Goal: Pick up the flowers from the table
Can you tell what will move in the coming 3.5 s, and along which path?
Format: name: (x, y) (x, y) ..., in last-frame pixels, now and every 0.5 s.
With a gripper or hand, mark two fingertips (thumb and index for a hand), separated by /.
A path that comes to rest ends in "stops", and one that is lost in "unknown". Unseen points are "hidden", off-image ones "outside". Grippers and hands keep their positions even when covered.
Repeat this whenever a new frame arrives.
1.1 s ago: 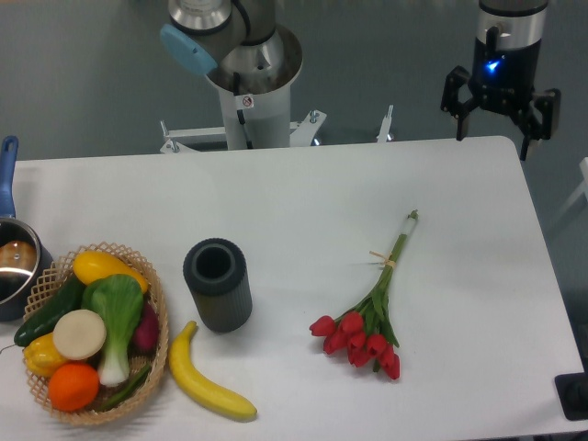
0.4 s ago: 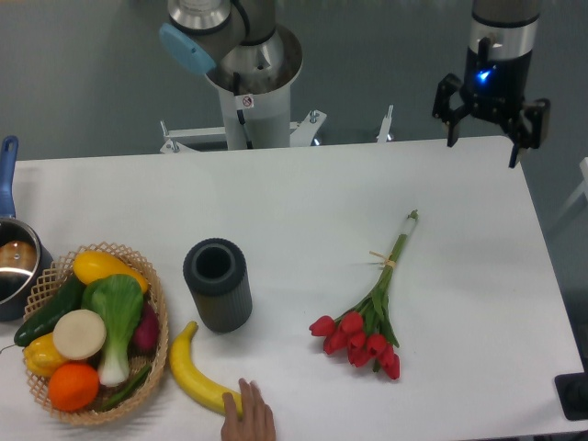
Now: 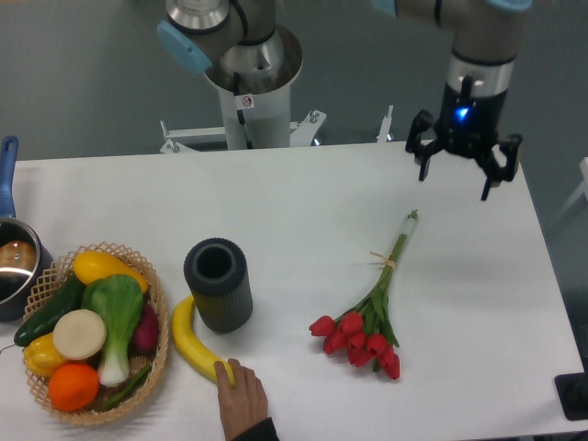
yellow banana: (193, 346) (197, 355) (200, 361) stops
dark gray cylindrical vase: (218, 285) (237, 296) stops
human hand: (219, 364)/(231, 360) (207, 399)/(212, 377) (213, 424)/(217, 397) outside outside outside outside outside
gripper: (482, 195)/(425, 178) (447, 249)/(396, 228) (420, 278)/(375, 255) (415, 290)/(372, 267) (408, 297)/(366, 273) (398, 304)/(360, 282) (389, 302)/(367, 289) (385, 300)/(373, 294)

